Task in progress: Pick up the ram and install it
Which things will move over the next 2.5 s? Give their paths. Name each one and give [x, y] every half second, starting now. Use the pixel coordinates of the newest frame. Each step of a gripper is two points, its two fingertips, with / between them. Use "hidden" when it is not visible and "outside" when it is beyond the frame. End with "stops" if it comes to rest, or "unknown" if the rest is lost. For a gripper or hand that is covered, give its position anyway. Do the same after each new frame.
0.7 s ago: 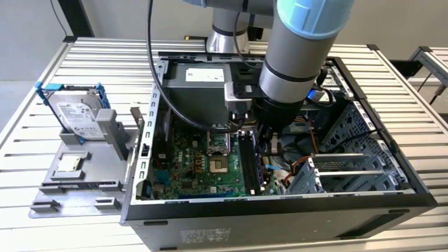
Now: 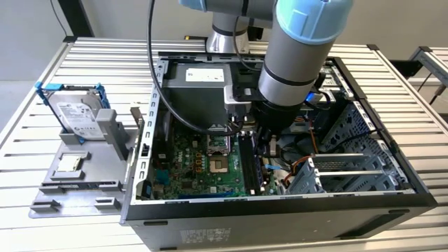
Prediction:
gripper: [259, 152]/[259, 152] [261, 148]/[261, 148] [263, 142]/[263, 142] [265, 136]/[265, 136] stops

